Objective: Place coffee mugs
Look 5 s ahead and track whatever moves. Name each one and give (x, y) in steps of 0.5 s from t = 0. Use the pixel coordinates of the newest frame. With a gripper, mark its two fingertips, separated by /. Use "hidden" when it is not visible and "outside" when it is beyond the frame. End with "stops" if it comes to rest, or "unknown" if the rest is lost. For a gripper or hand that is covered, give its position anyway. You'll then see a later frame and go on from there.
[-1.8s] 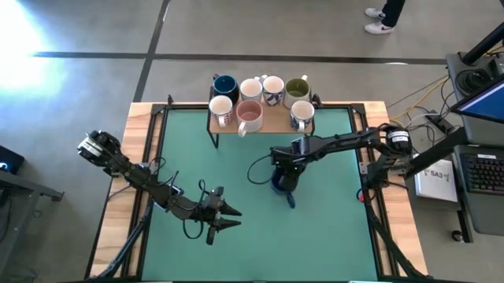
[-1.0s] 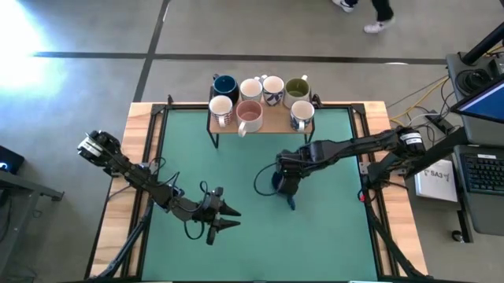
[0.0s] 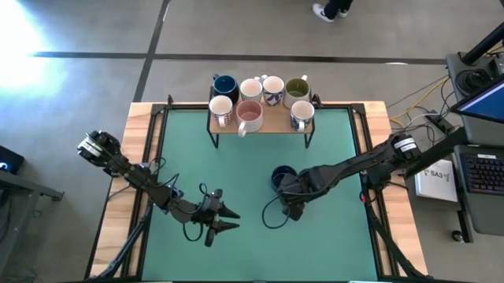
navy blue mug: (283, 183) (283, 183) (278, 186) (271, 180) (276, 163) (280, 146) (279, 136) (279, 133) (279, 131) (280, 128) (279, 125)
robot's left gripper: (240, 219)/(240, 226) (240, 220)/(239, 226) (240, 220)/(239, 226) (240, 220)/(239, 227) (239, 221)/(238, 228) (234, 206)/(234, 214) (229, 201)/(229, 208) (226, 199)/(226, 206) stops
robot's right gripper: (294, 202)/(298, 195) (291, 203)/(295, 197) (293, 200)/(294, 198) (287, 193)/(288, 192) (289, 170)/(291, 169) (291, 154)/(293, 153) (291, 143)/(293, 142) (288, 145)/(290, 144) (287, 143)/(289, 142) (287, 140)/(289, 139) (287, 136)/(289, 136)

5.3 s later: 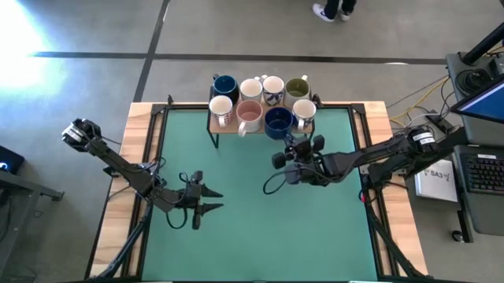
navy blue mug: (279, 123) (278, 122) (276, 119) stops
robot's left gripper: (224, 197)/(224, 204) (223, 194)/(223, 201) (222, 194)/(223, 201) (221, 193)/(222, 200) (221, 193)/(222, 199) (220, 192)/(221, 199) (220, 191)/(221, 198) (220, 191)/(221, 198) (220, 191)/(221, 198) (220, 187)/(222, 193) (220, 186)/(222, 193)
robot's right gripper: (286, 135)/(288, 134) (285, 133)/(287, 132) (283, 131)/(285, 130) (280, 130)/(282, 130) (280, 129)/(282, 128) (279, 128)/(282, 127) (274, 130)/(280, 127) (272, 135)/(280, 131) (271, 148)/(278, 141) (278, 144)/(285, 138) (271, 139)/(279, 133)

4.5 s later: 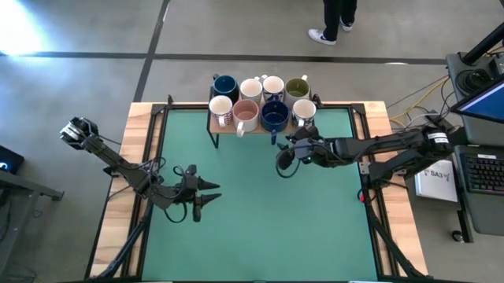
robot's left gripper: (220, 187)/(222, 193) (220, 186)/(222, 193) (220, 186)/(222, 193) (219, 185)/(220, 191) (208, 176)/(209, 182) (203, 164)/(205, 171) (202, 162)/(204, 168) (202, 162)/(204, 168) (203, 163)/(205, 170) (203, 163)/(205, 170) (193, 141)/(196, 146)
robot's right gripper: (278, 144)/(285, 138) (271, 139)/(279, 133) (272, 137)/(279, 132) (273, 152)/(279, 145) (285, 166)/(288, 157) (294, 165)/(296, 157) (302, 166)/(304, 158) (305, 167)/(306, 160) (306, 159)/(309, 152) stops

